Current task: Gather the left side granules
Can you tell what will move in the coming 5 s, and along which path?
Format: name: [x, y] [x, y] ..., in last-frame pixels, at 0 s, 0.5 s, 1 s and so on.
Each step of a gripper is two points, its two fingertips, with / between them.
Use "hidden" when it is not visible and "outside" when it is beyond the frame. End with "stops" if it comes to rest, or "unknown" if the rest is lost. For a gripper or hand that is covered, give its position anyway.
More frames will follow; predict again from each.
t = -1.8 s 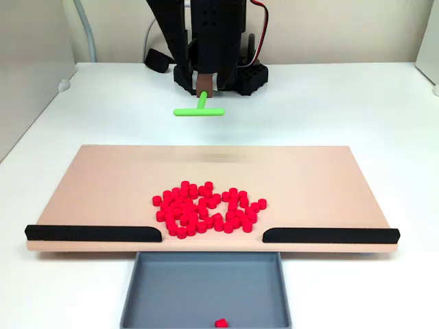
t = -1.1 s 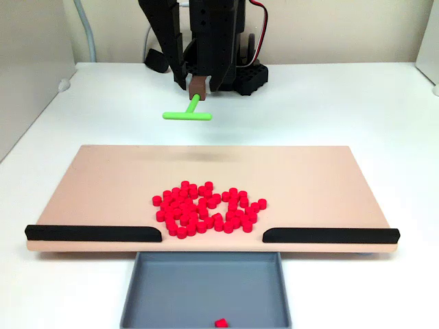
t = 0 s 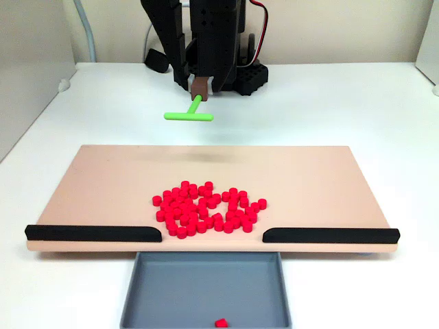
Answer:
green T-shaped pusher with brown handle: [193, 101] [199, 104] [205, 101] [211, 99] [240, 111] [275, 127] [296, 145] [307, 160] [310, 165] [314, 172] [318, 179]
gripper: [210, 90]/[198, 89] [216, 93]/[204, 92] [217, 93]/[206, 92] [231, 92]/[220, 89] [260, 91]/[252, 87] [305, 123]/[299, 117] [326, 141]/[321, 134] [340, 160]/[336, 152] [342, 172]/[339, 164] [336, 163]/[334, 155] [348, 186]/[345, 177]

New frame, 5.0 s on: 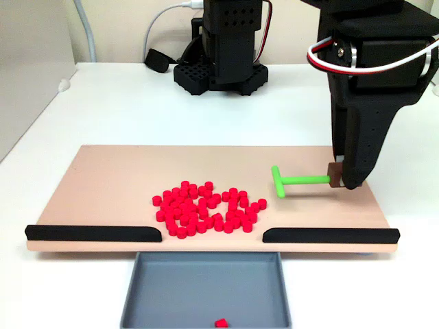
green T-shaped pusher with brown handle: [318, 179] [319, 186] [318, 190] [316, 194] [313, 197] [307, 199] [298, 200] [286, 202] [279, 203] [284, 201] [309, 171]
gripper: [348, 186]/[345, 177] [349, 193]/[346, 184] [348, 198]/[345, 189] [345, 200]/[342, 191] [338, 207]/[335, 197] [333, 207]/[331, 198] [323, 209]/[321, 200] [313, 211]/[311, 202] [303, 213]/[301, 203] [302, 212]/[300, 202] [344, 187]/[340, 178]

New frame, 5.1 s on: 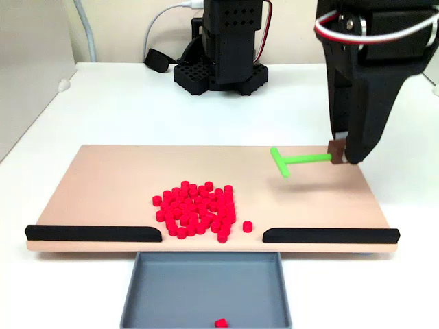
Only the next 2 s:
green T-shaped pusher with brown handle: [317, 158] [266, 57] [222, 48] [212, 67] [201, 87]
gripper: [349, 170]/[345, 161] [301, 55]/[291, 52] [242, 42]/[229, 41] [222, 69]/[209, 68] [213, 79]/[200, 78]

